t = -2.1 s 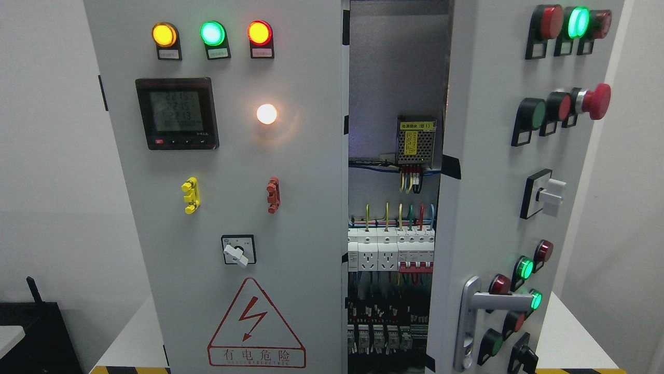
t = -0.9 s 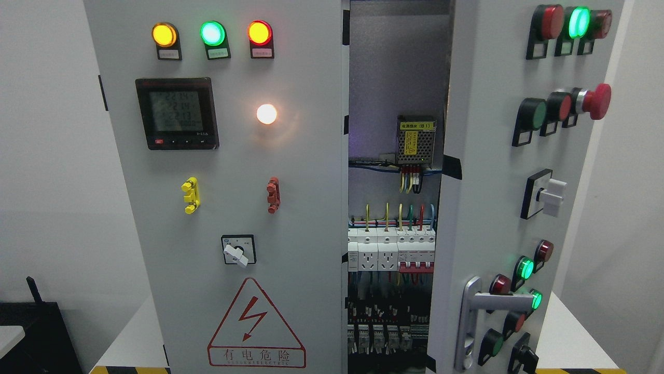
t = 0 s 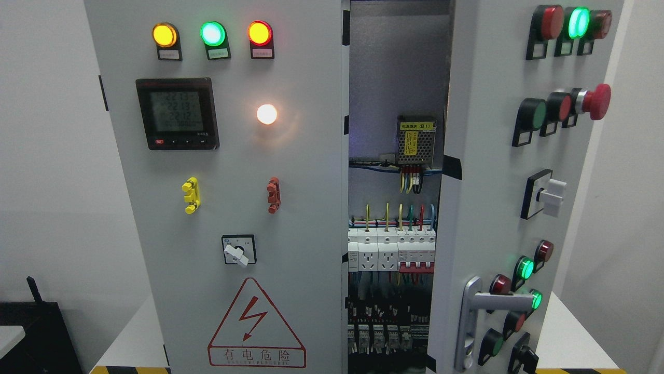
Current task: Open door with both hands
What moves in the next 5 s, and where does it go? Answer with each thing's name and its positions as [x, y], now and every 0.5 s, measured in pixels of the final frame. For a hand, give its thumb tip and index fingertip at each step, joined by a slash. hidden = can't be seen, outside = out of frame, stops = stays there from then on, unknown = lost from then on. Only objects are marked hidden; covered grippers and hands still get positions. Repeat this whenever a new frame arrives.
left robot hand: outside outside outside outside [0, 207]/[39, 232] [0, 157]/[62, 187] [11, 120]/[93, 153] [70, 138]/[160, 171] [128, 157]/[228, 190] [199, 162]/[296, 200] [274, 155]/[363, 202]

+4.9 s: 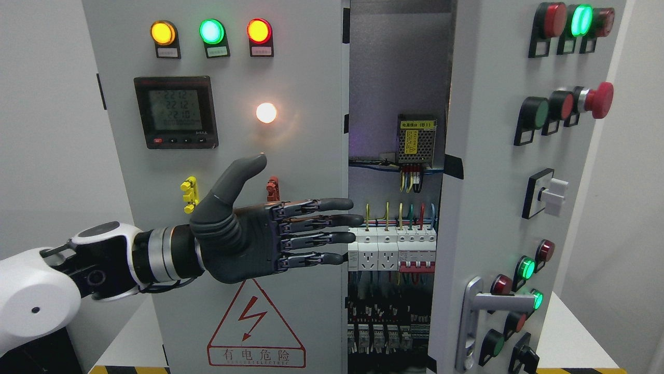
grey cabinet door with lever handle and buttons: [517, 182] [517, 182] [517, 182] [526, 182] [549, 184] [581, 187] [608, 197] [614, 200] [621, 202] stops
left robot hand: [264, 158]/[352, 204] [318, 140]/[411, 193] [362, 123]/[452, 178] [405, 123]/[490, 178] [448, 132]/[529, 188] [502, 141]/[586, 201] [571, 155]/[648, 220] [610, 168]/[655, 240] [648, 182]/[661, 260] [663, 198]/[663, 281] [663, 202]/[663, 284]

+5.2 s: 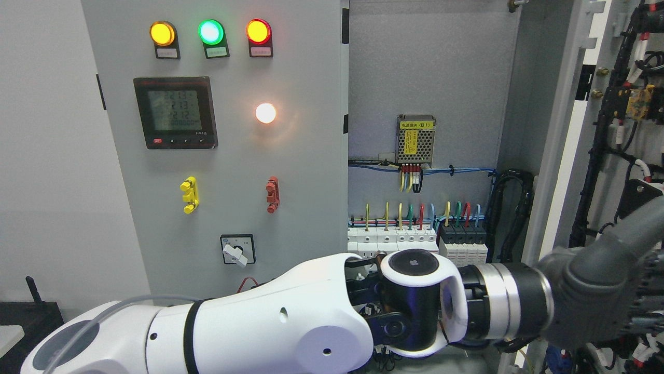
left robot hand: [663, 199]/[663, 278] [496, 249]/[530, 306] [328, 299]/[395, 334] outside outside outside outside outside outside outside outside

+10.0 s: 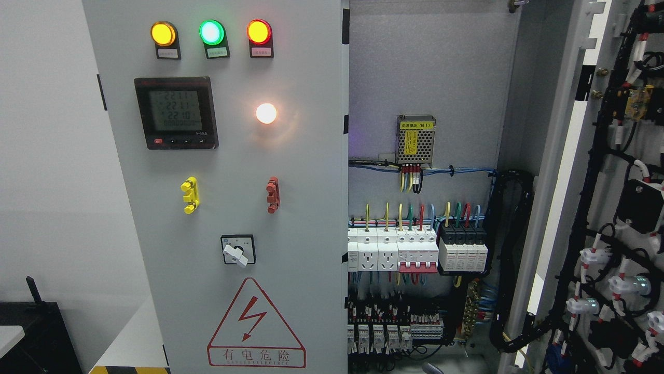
right robot hand: [448, 373]/[423, 364] [426, 369]/[405, 347] [411, 353]/[392, 334] [398, 338]/[381, 321] [390, 325]/[374, 310] [385, 315]/[370, 302] [379, 307]/[364, 295] [371, 301]/[355, 289] [365, 296]/[348, 285] [362, 292]/[343, 282] [360, 290]/[341, 281]

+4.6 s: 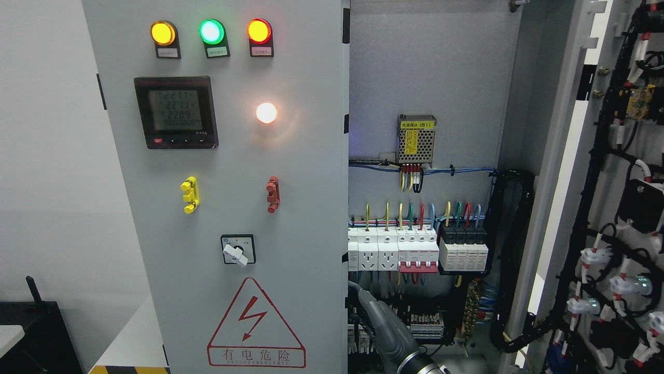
right robot hand: [361, 291]/[342, 282] [360, 290]/[340, 281] [358, 288]/[338, 280] [356, 286]/[335, 279] [354, 284]/[332, 278] [357, 285]/[334, 279] [361, 287]/[336, 280] [363, 287]/[337, 281] [360, 284]/[335, 278] [358, 281]/[332, 277] [354, 282]/[329, 278]

